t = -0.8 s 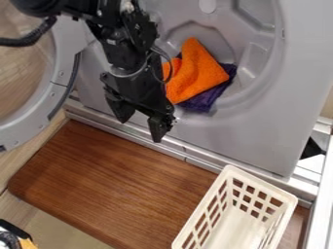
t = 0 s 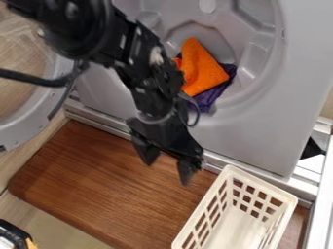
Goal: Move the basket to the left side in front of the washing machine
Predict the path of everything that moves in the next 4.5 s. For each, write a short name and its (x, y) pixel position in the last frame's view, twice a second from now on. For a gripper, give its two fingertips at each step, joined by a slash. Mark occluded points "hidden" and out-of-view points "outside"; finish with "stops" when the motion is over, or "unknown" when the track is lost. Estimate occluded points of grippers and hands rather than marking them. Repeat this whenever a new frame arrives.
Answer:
white plastic basket: (236, 220) (234, 219) (233, 219) (231, 217) (198, 205) (152, 187) (111, 172) (97, 171) (95, 173) (87, 172)
black robot gripper: (148, 165)/(185, 185) (166, 181)/(193, 196) (185, 197)/(201, 208) (200, 209)/(207, 217) (170, 187)/(177, 194) (127, 166)/(134, 173) (89, 154)/(95, 162) (74, 152)/(89, 164) (68, 151)/(96, 168) (75, 139)/(104, 155)

